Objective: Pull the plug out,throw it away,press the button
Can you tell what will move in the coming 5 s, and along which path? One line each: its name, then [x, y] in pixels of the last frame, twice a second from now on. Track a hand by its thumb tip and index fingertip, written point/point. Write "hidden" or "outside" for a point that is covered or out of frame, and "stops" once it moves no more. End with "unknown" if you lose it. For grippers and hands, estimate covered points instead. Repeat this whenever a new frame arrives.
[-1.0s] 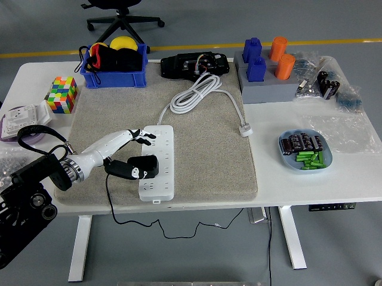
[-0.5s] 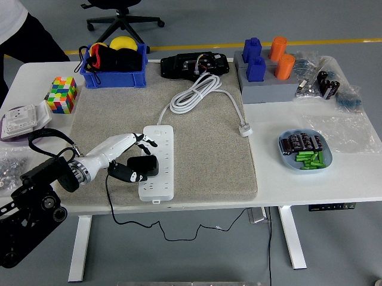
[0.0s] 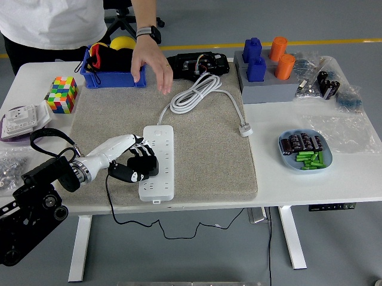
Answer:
black power adapter plug: [143, 166] [144, 163] [132, 143] [121, 142] [116, 145] [113, 145] stops
white and black robot hand: [148, 177]/[153, 154] [150, 171]/[154, 150] [139, 152]/[141, 130] [128, 149]/[129, 129] [128, 153]/[128, 129] [132, 150]/[135, 115] [146, 139]/[152, 119] [152, 132]/[162, 129] [151, 130]/[161, 131] [148, 132]/[159, 133] [149, 126]/[159, 126]
human hand with wristwatch: [137, 81]/[161, 91] [141, 129]/[173, 141] [142, 128]/[173, 141] [145, 128]/[174, 141] [154, 124]/[174, 140] stops

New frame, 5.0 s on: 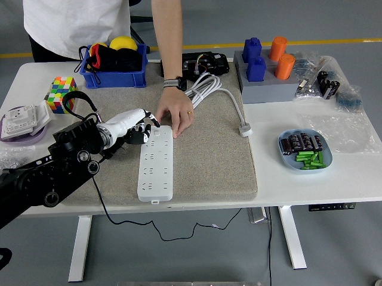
white and black robot hand: [149, 126]/[159, 126] [126, 107]/[133, 97] [73, 91]/[67, 67] [39, 92]/[29, 68] [38, 89]/[27, 64] [36, 90]/[25, 66] [36, 92]/[26, 68] stops
human hand with wristwatch: [155, 124]/[175, 138] [153, 125]/[175, 138] [130, 24]/[135, 25] outside outside outside outside outside outside outside outside

